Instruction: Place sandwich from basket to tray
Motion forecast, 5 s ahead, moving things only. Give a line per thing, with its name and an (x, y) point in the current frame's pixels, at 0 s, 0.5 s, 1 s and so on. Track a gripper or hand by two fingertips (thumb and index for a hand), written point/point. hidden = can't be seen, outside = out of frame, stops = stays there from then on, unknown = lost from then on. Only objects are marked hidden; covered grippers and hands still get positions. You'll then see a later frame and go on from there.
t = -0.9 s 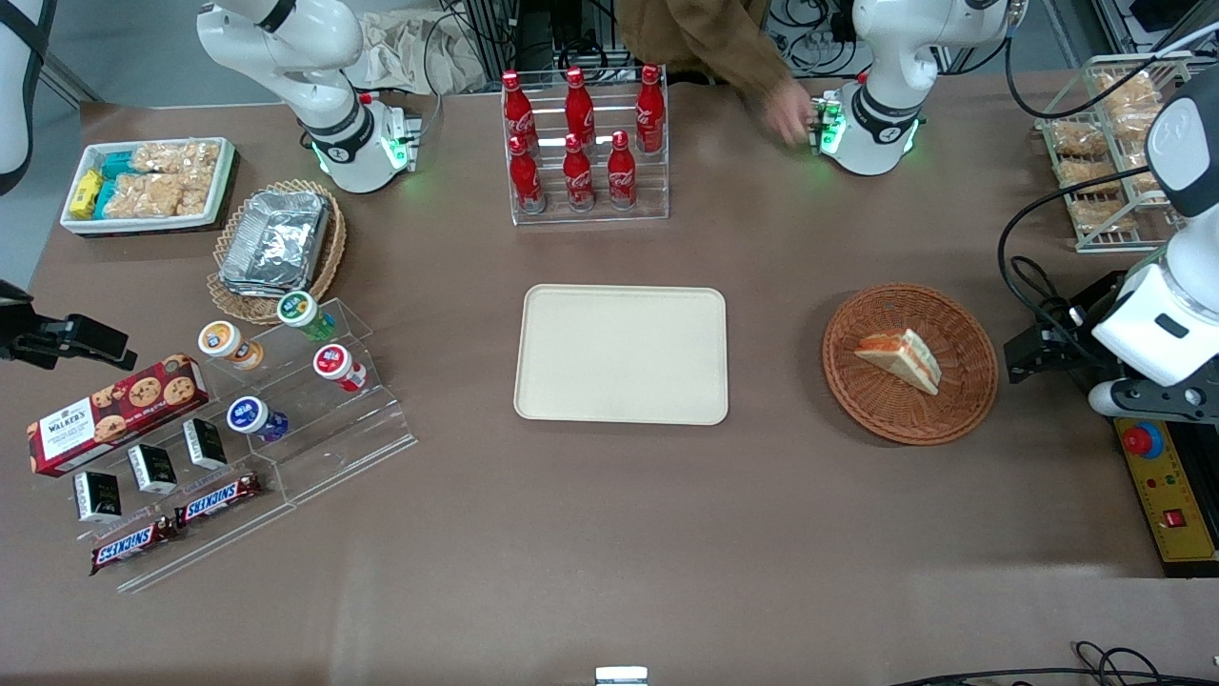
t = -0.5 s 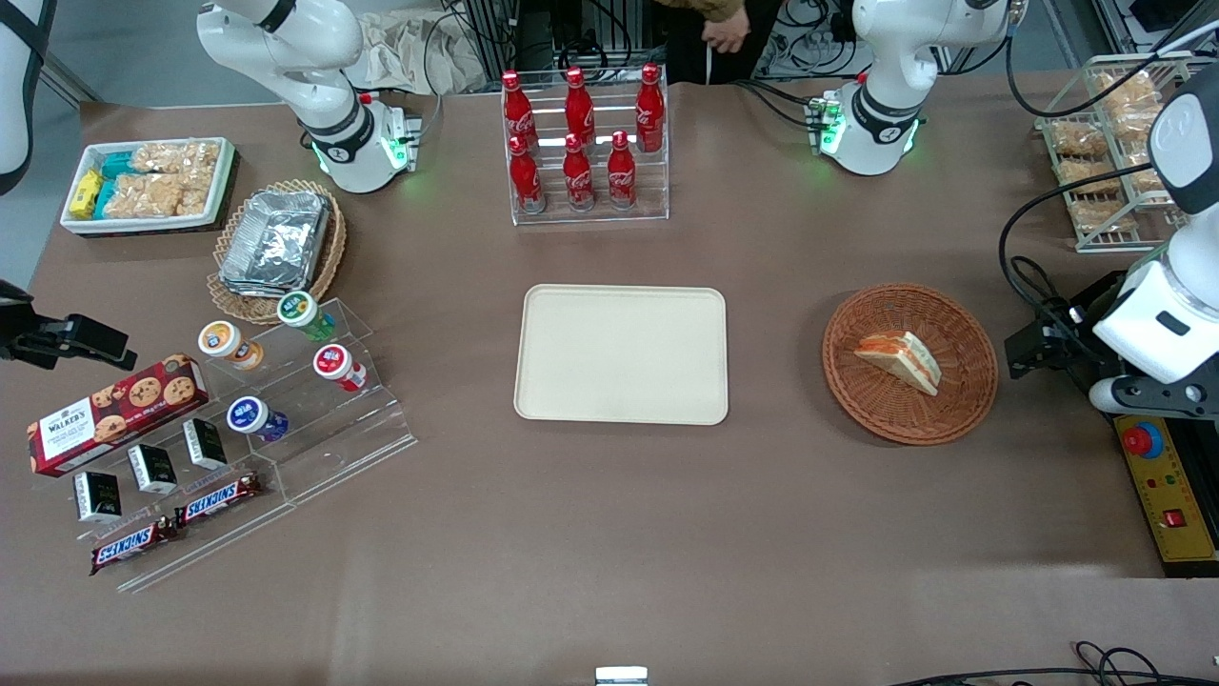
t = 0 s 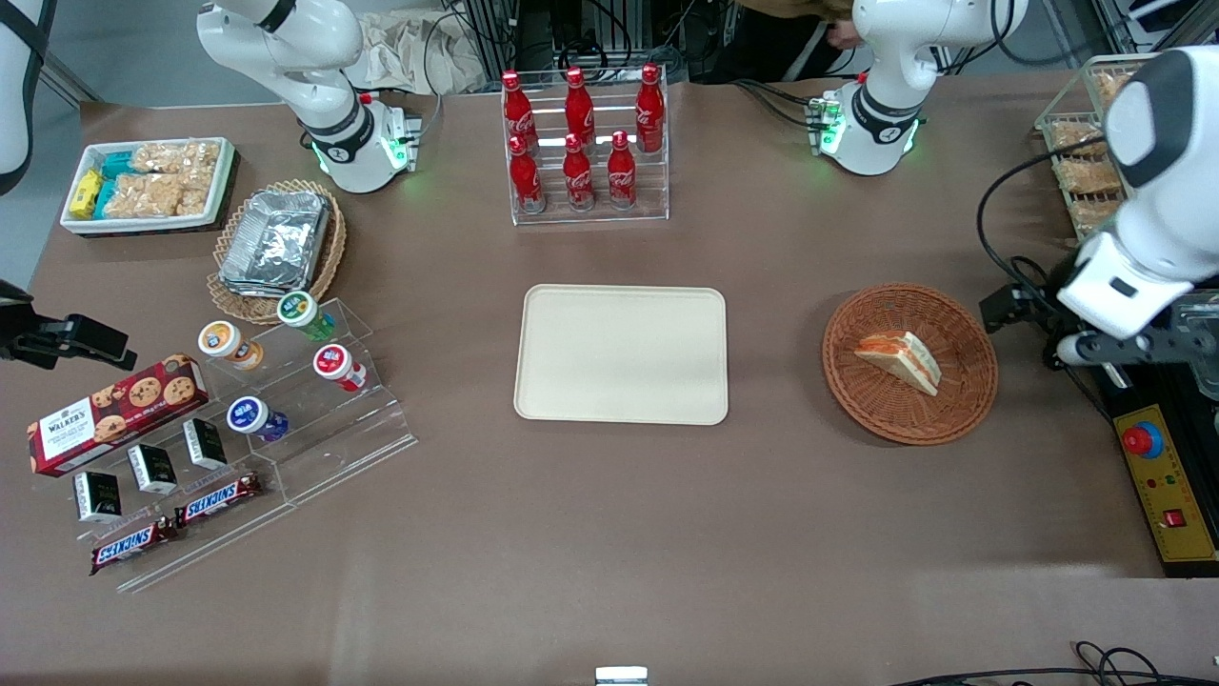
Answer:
triangular sandwich: (901, 358) (901, 358) (901, 358) (901, 358) (906, 358) (936, 356) (952, 353) (887, 345) (807, 345) (729, 359) (688, 366)
human hand on the right: (831, 36)/(842, 48) outside (844, 48)/(850, 63) outside outside outside (738, 53)/(733, 68) (720, 37)/(721, 48) (708, 28)/(710, 39) (686, 32)/(684, 44) (672, 35)/(667, 47)
gripper: (988, 328)/(1060, 324) (940, 322)/(987, 290) (909, 361)/(939, 319) (899, 365)/(926, 324) (893, 361)/(916, 324) (917, 356)/(923, 345) (977, 338)/(984, 330) (945, 317)/(955, 311) (787, 316)/(797, 314) (687, 333)/(696, 333) (683, 343)/(704, 343)

